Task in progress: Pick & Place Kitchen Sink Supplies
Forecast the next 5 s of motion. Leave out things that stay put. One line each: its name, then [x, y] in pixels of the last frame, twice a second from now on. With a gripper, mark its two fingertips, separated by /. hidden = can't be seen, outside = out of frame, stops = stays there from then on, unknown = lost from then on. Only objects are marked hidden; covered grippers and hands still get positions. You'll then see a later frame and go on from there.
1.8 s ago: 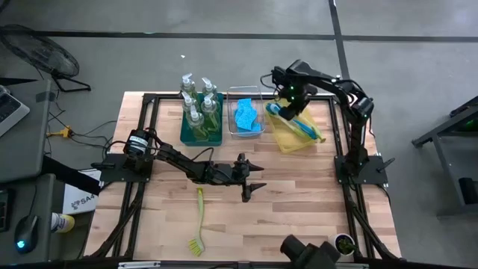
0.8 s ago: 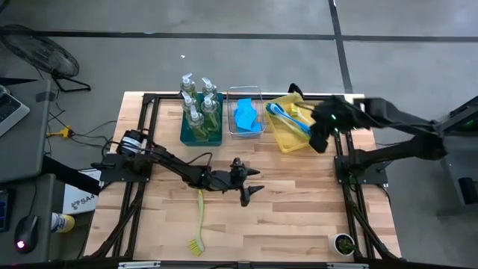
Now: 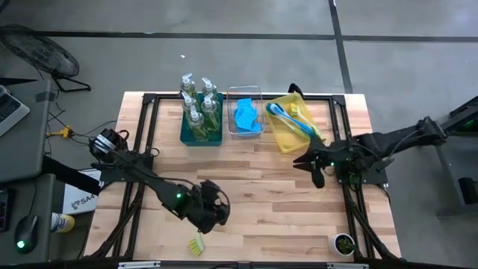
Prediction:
light green dish brush: [199, 223] [199, 223] [199, 223] [199, 223] [203, 221] [219, 215] [241, 207] [258, 197] [269, 192] [271, 195] [271, 198]
robot's left gripper: [220, 197]/[231, 205] [197, 211]/[210, 215] [192, 221]/[206, 224] [189, 232]/[200, 234] [194, 234]/[197, 235] [215, 221]/[218, 223] [243, 210]/[244, 213] [260, 198]/[261, 201] [264, 196]/[266, 199] [264, 197]/[266, 200] [266, 199]/[268, 204]
robot's right gripper: [293, 166]/[293, 163] [290, 179]/[289, 176] [294, 188]/[293, 184] [296, 193]/[296, 189] [295, 197]/[294, 193] [290, 201]/[290, 198] [284, 208]/[283, 204] [279, 206]/[277, 194] [273, 198]/[269, 184] [275, 204]/[268, 190] [272, 198]/[270, 195]

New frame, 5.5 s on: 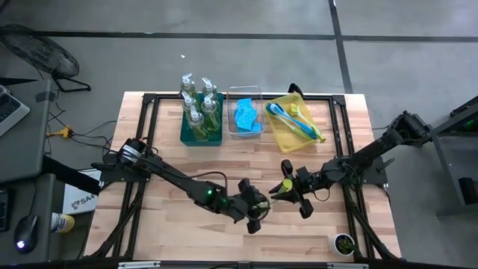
light green dish brush: [272, 199] [277, 192] [288, 164] [296, 133] [293, 128] [292, 124] [297, 123] [300, 123] [299, 127] stops
robot's left gripper: [268, 202]/[270, 209] [267, 194]/[270, 209] [246, 166]/[251, 181] [227, 153]/[233, 166] [246, 162]/[251, 177] [237, 152]/[241, 166] [220, 147]/[223, 160] stops
robot's right gripper: [270, 196]/[269, 193] [271, 190]/[270, 187] [279, 168]/[279, 165] [287, 120]/[288, 117] [269, 121]/[270, 119] [268, 118]/[269, 116] [274, 115]/[275, 114] [277, 115]/[278, 114] [276, 123]/[277, 122] [278, 122]/[281, 119] [278, 111]/[282, 108]

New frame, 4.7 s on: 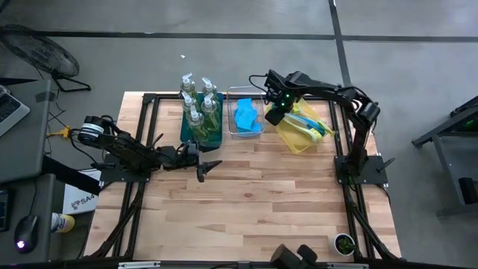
robot's left gripper: [220, 148]/[222, 161] [220, 148]/[222, 161] [219, 148]/[222, 160] [219, 148]/[222, 160] [219, 148]/[222, 160] [219, 147]/[221, 159] [210, 142]/[211, 155] [193, 143]/[197, 157] [194, 153]/[194, 166] [195, 151]/[196, 161] [198, 145]/[198, 153]
robot's right gripper: [276, 119]/[280, 116] [282, 109]/[285, 105] [296, 132]/[296, 132] [301, 131]/[301, 131] [299, 127]/[299, 127] [294, 126]/[294, 126] [304, 133]/[304, 133] [295, 152]/[295, 152] [295, 160]/[295, 160] [296, 166]/[296, 166] [291, 162]/[291, 162]

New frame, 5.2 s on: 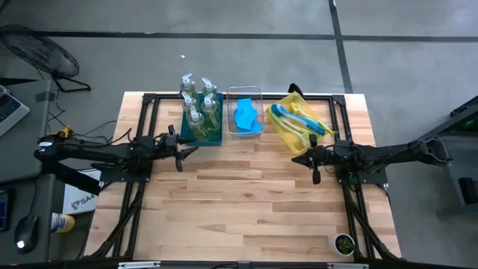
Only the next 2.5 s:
robot's right gripper: [291, 160]/[291, 160] [295, 156]/[295, 156] [299, 147]/[299, 147] stops

